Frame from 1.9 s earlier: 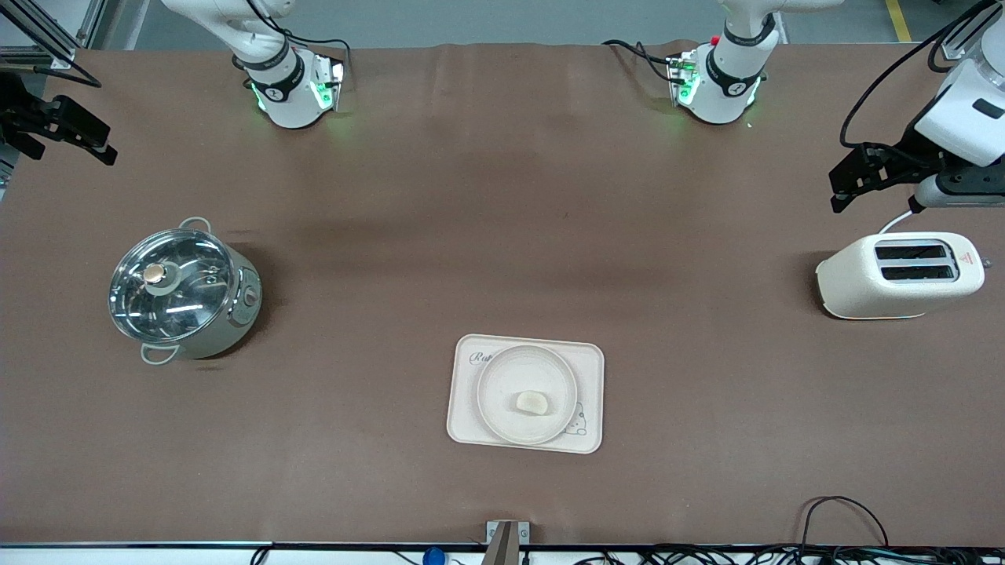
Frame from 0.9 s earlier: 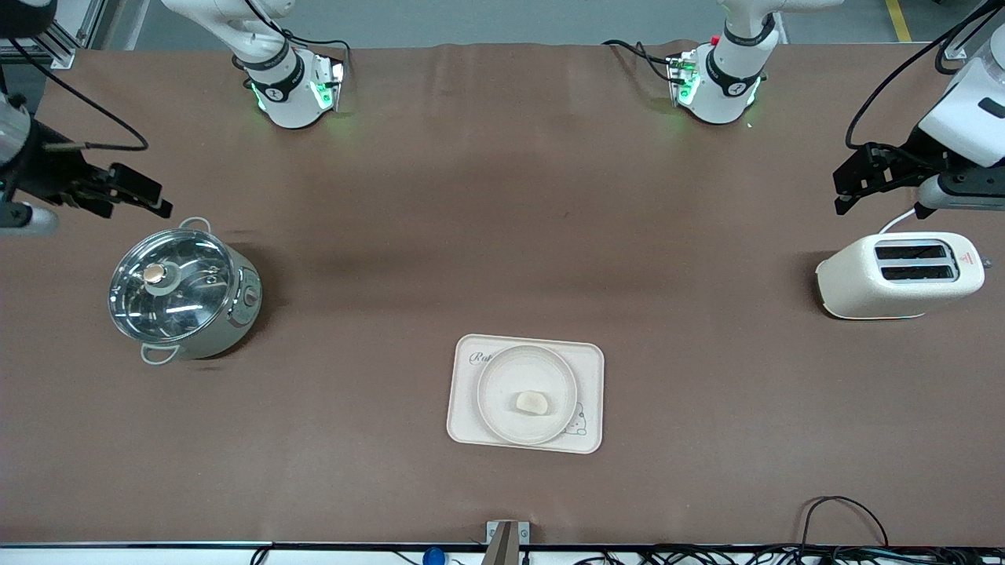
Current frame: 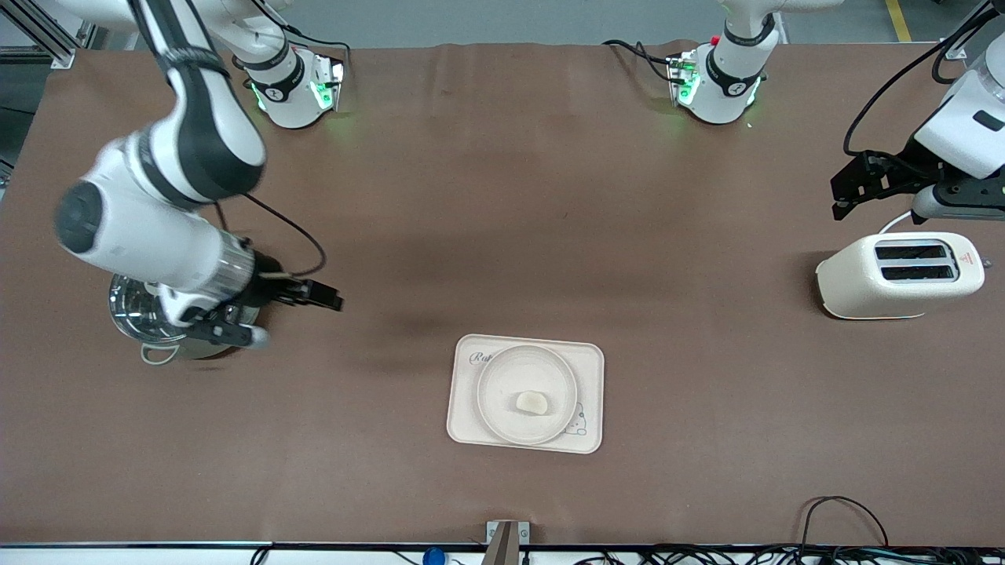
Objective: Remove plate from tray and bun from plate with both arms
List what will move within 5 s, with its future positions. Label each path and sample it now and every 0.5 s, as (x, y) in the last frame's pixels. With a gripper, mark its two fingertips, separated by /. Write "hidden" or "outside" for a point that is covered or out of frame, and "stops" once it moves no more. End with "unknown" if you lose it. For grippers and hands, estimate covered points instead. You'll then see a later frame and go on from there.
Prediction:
round white plate: (528, 394) (528, 394) (528, 394) (528, 394) (529, 395) (531, 398) (535, 352) (539, 287) (539, 259) stops
small pale bun: (532, 403) (532, 403) (532, 403) (532, 403) (525, 404) (509, 407) (517, 371) (531, 312) (530, 282) stops
robot's left gripper: (838, 215)/(910, 219) (839, 215)/(912, 219) (839, 215)/(912, 219) (839, 215)/(912, 218) (839, 215)/(912, 218) (839, 215)/(912, 218) (839, 215)/(912, 219) (839, 215)/(912, 219) (835, 208)/(906, 212) (770, 200)/(834, 200) (579, 257)/(629, 254)
robot's right gripper: (294, 300)/(337, 305) (409, 339)/(447, 345) (451, 384)/(487, 391) (469, 394)/(485, 397) (475, 394)/(484, 396) (486, 393)/(487, 393) (493, 361)/(495, 361) (490, 283)/(491, 283) (494, 262)/(495, 262) (478, 266)/(505, 263) (360, 253)/(405, 253)

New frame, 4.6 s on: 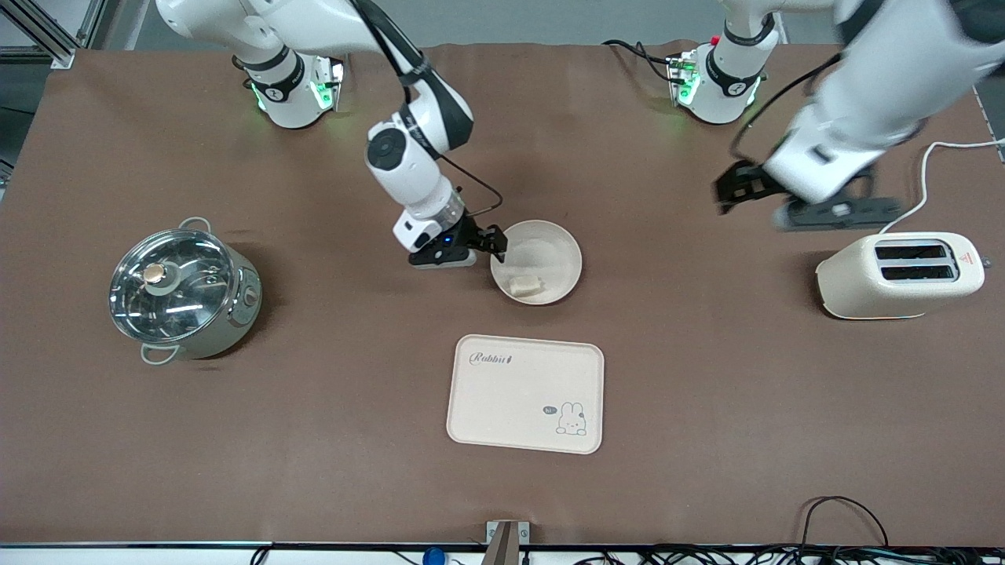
small pale bun: (526, 286) (526, 286) hidden hidden hidden hidden hidden hidden (700, 337) (694, 336) (689, 334)
robot's left gripper: (725, 209)/(786, 207) (552, 270)/(599, 267) (517, 298)/(558, 292) (499, 296)/(539, 289) (507, 293)/(534, 288) (532, 292)/(538, 290) (665, 330)/(671, 331) (685, 338)/(695, 339) (692, 354)/(733, 361) (771, 270)/(839, 274) (818, 225)/(890, 224)
robot's right gripper: (468, 263)/(501, 260) (299, 243)/(349, 244) (79, 218)/(137, 222) (34, 179)/(98, 185) (45, 182)/(109, 186) (45, 182)/(109, 186) (51, 183)/(115, 186) stops

